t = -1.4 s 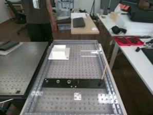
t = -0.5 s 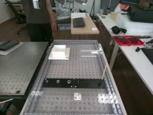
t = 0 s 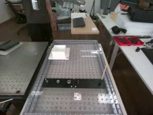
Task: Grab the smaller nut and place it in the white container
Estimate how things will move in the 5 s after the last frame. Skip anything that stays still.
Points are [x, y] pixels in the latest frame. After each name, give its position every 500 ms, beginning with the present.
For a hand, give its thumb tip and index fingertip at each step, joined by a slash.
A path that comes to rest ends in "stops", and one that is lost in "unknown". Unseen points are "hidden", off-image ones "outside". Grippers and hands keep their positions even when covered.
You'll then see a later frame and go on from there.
five-fingered robot hand: [62, 4]/[84, 3] [62, 8]/[82, 5] [62, 11]/[80, 7] [61, 17]/[76, 12] [51, 31]/[67, 27] [43, 44]/[59, 41] [42, 52]/[55, 50] [43, 57]/[52, 61] [44, 62]/[51, 69] [45, 68]/[50, 73] [45, 73]/[50, 76]
human hand in black glove on the left: outside outside outside outside outside [29, 4]/[33, 3] [28, 9]/[33, 8] [28, 13]/[33, 13] [28, 16]/[33, 16] [29, 19]/[34, 19] [29, 21]/[34, 21]
bare human hand on the right: [52, 27]/[54, 30] outside outside outside outside [41, 29]/[43, 31] [38, 31]/[41, 32] stops

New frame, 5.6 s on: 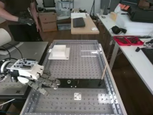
five-fingered robot hand: [45, 78]/[49, 78] [45, 80]/[49, 80] [45, 81]/[49, 81] stops

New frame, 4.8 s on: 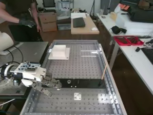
small metal nut: hidden hidden hidden hidden hidden hidden hidden [53, 58] [56, 55] [59, 51] [61, 51]
five-fingered robot hand: [45, 82]/[49, 82] [46, 82]/[49, 82] [46, 82]/[49, 82] [46, 82]/[49, 81] [46, 81]/[49, 81] [47, 78]/[50, 78] [48, 68]/[52, 69] [52, 57]/[55, 57] [56, 52]/[60, 52] [59, 47]/[66, 47] [64, 43]/[74, 40]
human hand in black glove on the left: [31, 25]/[34, 25] [31, 25]/[34, 25] [31, 25]/[35, 24] [31, 24]/[35, 24] [32, 24]/[35, 24] [32, 21]/[36, 20] [35, 16]/[38, 15] [38, 13]/[43, 12] [41, 12]/[46, 11] [44, 12]/[50, 11] [44, 5]/[50, 4]
bare human hand on the right: [38, 32]/[40, 33] [38, 32]/[40, 33] [38, 32]/[40, 33] [38, 32]/[40, 33] [38, 32]/[41, 33] [38, 32]/[41, 33] [38, 32]/[41, 33] [39, 31]/[41, 33] [41, 31]/[43, 32] [43, 30]/[45, 32] [46, 28]/[48, 30]

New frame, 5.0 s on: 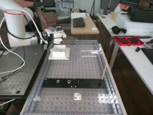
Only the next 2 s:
five-fingered robot hand: [64, 43]/[74, 40] [71, 27]/[88, 22] [78, 24]/[96, 18] [78, 24]/[97, 18] [79, 24]/[98, 18]

